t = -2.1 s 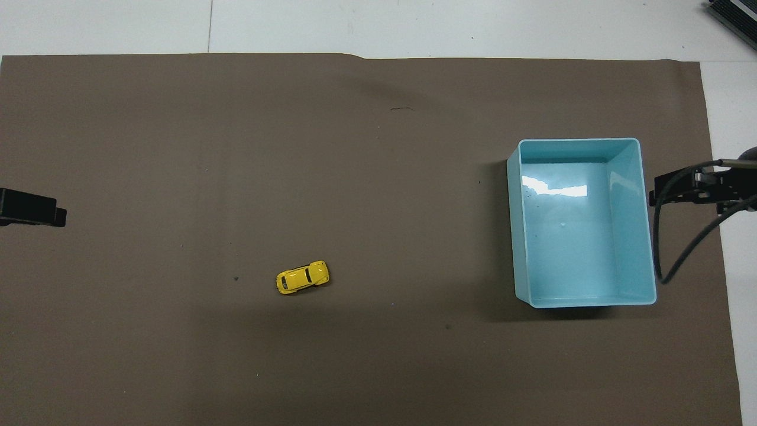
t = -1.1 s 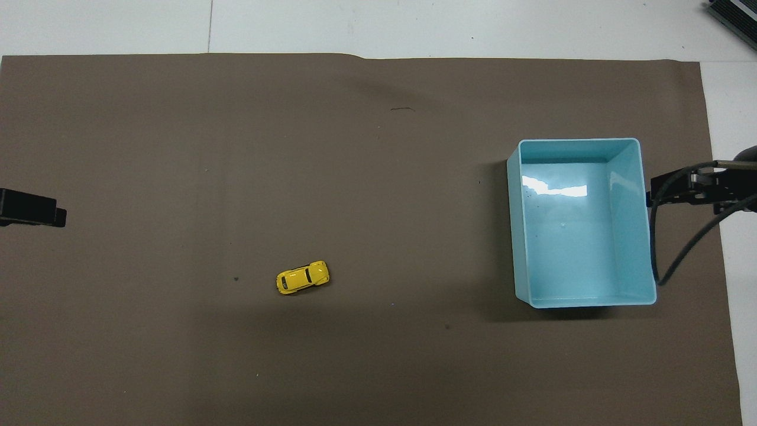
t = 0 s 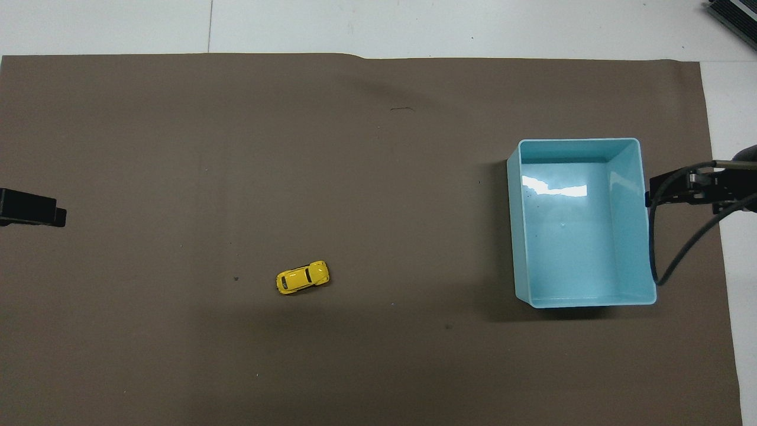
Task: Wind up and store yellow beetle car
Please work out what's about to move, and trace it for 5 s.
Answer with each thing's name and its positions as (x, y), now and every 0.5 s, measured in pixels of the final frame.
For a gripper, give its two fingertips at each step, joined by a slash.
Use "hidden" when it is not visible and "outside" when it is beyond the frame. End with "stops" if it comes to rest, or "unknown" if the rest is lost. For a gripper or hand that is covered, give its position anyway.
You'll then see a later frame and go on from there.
robot's left gripper: (56, 217)/outside (56, 217)/outside (57, 218)/outside (64, 216)/outside (84, 223)/(24, 273) (138, 246)/(111, 308) (169, 232)/(179, 286) (250, 237)/(274, 277) (285, 254)/(306, 290) (298, 267)/(309, 288) (305, 258)/(311, 278)

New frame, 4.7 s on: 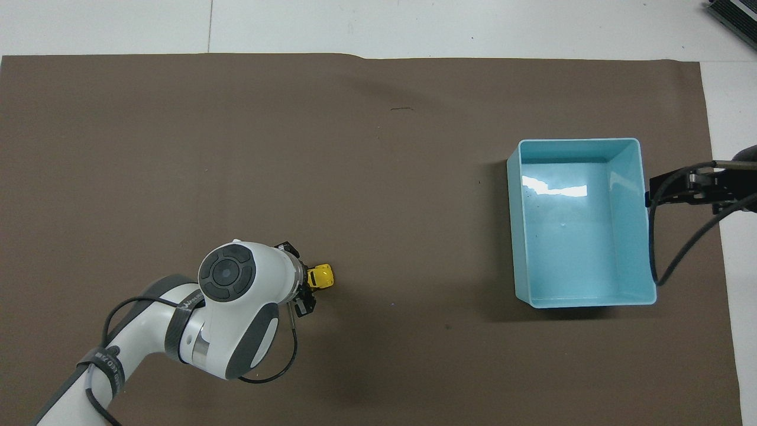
yellow beetle toy car: (307, 279) (316, 256) (321, 253) (316, 251) (284, 252) (275, 251) (274, 251) (367, 227) (451, 201) (477, 193) (477, 193)
robot's left gripper: (303, 268)/(310, 287) (309, 245)/(316, 265) (316, 241)/(323, 260) (312, 241)/(319, 259) (275, 242)/(282, 260) (268, 242)/(275, 260) (264, 235)/(277, 266) (261, 232)/(276, 269) (228, 194)/(242, 236) (225, 186)/(237, 230) (204, 159)/(205, 209)
robot's right gripper: (714, 206)/(650, 200) (714, 206)/(650, 200) (714, 206)/(650, 200) (714, 206)/(650, 200) (714, 206)/(650, 200) (714, 206)/(650, 200) (714, 206)/(650, 200) (714, 206)/(650, 200) (716, 206)/(653, 200) (711, 199)/(648, 193) (666, 204)/(608, 191)

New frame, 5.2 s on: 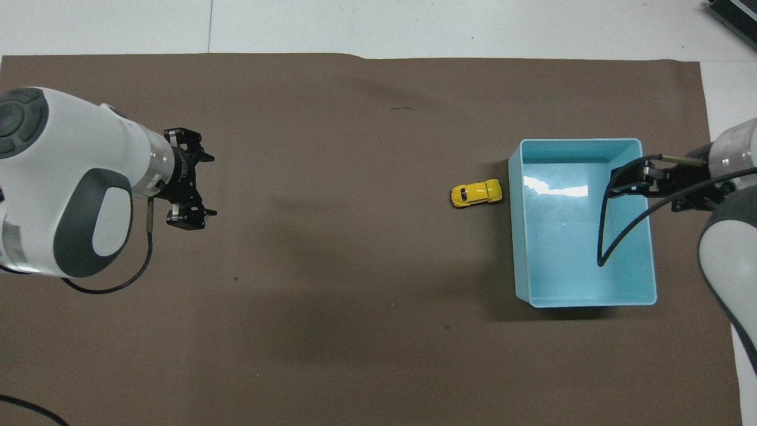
yellow beetle toy car: (477, 193) (477, 193) (477, 193) (477, 193) (477, 193) (475, 193) (474, 190) (495, 189) (511, 189) (589, 183) (623, 188)
robot's left gripper: (200, 155)/(192, 207) (183, 163)/(147, 207) (145, 205)/(87, 217) (102, 222)/(38, 225) (62, 231)/outside (73, 233)/(0, 231) (61, 232)/outside stops
robot's right gripper: (642, 205)/(586, 189) (570, 213)/(527, 183) (508, 212)/(488, 169) (484, 210)/(476, 170) (476, 206)/(471, 179) (466, 205)/(460, 186) (475, 202)/(468, 181) (503, 203)/(490, 182) (546, 199)/(527, 180) (598, 192)/(573, 182) (639, 195)/(613, 193)

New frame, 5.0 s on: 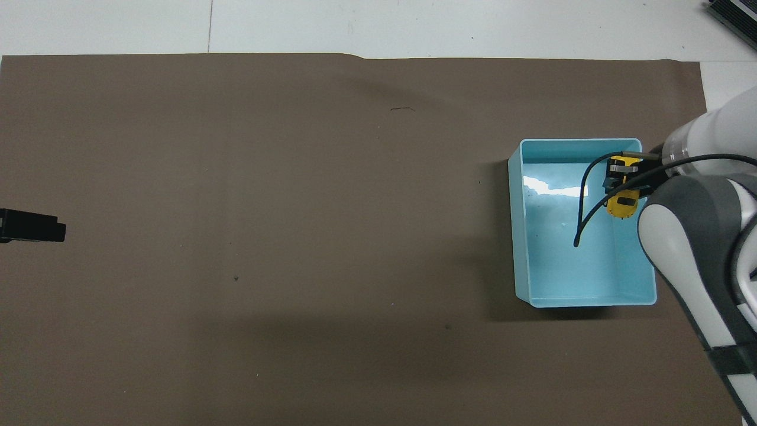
yellow beetle toy car: (625, 186) (609, 210) (578, 234) (564, 248) (556, 248) stops
robot's left gripper: (58, 232)/outside (70, 230)/outside stops
robot's right gripper: (639, 194)/(613, 191) (620, 217)/(596, 217) (588, 239)/(567, 239) (577, 250)/(556, 252) (601, 228)/(559, 233) (663, 205)/(612, 212) (685, 205)/(627, 201) (722, 209)/(659, 203) stops

